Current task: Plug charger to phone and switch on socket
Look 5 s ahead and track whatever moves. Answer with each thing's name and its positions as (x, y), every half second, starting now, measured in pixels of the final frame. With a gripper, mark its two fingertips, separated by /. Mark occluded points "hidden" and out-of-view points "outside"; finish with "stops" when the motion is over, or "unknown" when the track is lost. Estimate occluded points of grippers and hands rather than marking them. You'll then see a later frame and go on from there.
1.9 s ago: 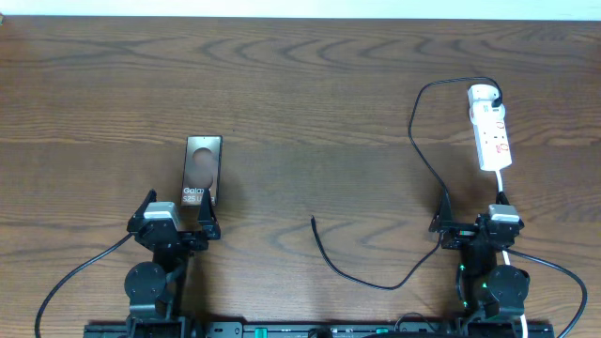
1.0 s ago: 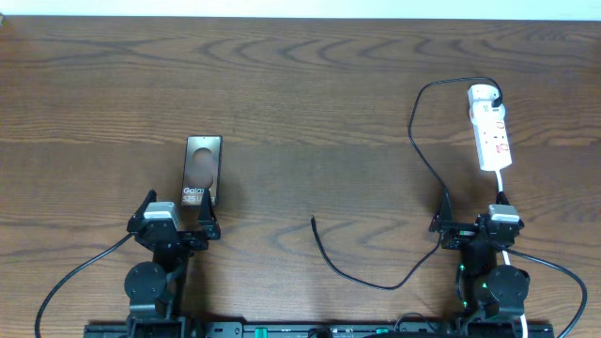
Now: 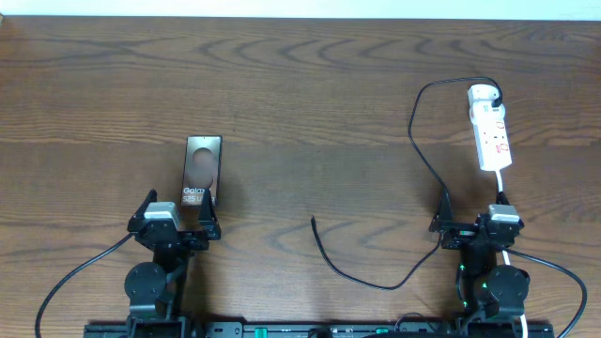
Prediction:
robot's left gripper: (158, 193)/(208, 193) (148, 161)/(201, 158) (162, 116)/(210, 112) (169, 127)/(215, 123) (174, 153)/(218, 148) (180, 173)/(222, 171) (180, 158)/(223, 159) (184, 165)/(225, 166) (185, 162)/(225, 163) (185, 162)/(225, 163) (186, 171)/(226, 172)

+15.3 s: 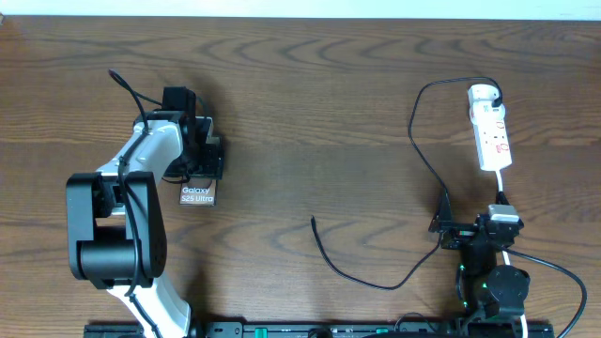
Galaxy smartphone: (200, 170) (200, 170) (200, 170) (200, 170) (203, 169) (219, 162) (235, 156) (251, 149) (269, 141) stops
robot's left gripper: (188, 171)/(219, 173) (188, 171)/(218, 173) (188, 171)/(218, 173) (188, 171)/(218, 173) (188, 171)/(218, 173) (187, 165)/(217, 167) (210, 158)/(238, 154) (251, 155)/(267, 136) (268, 155)/(273, 122) stops

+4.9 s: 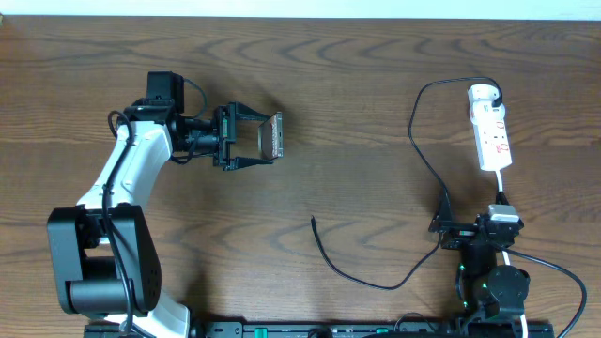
Galaxy smartphone: (269, 137) (268, 140) (265, 141) (263, 141) (263, 146) (264, 154) (265, 157) (274, 161) (279, 164) stops
robot's left gripper: (271, 156)/(271, 120) (268, 158)/(268, 122) (268, 158)/(269, 122) (269, 157)/(269, 121) (262, 162)/(264, 128) (263, 169)/(269, 136) (264, 173)/(271, 140) (274, 177)/(282, 145) stops
robot's right gripper: (444, 190)/(496, 194) (447, 189)/(499, 194) (438, 188)/(486, 190) (423, 164)/(466, 162) (345, 138)/(368, 132) (301, 154)/(320, 156) (276, 166)/(296, 167) (272, 170)/(293, 170) (271, 172)/(292, 171) (273, 171)/(289, 171) (277, 169)/(283, 169)

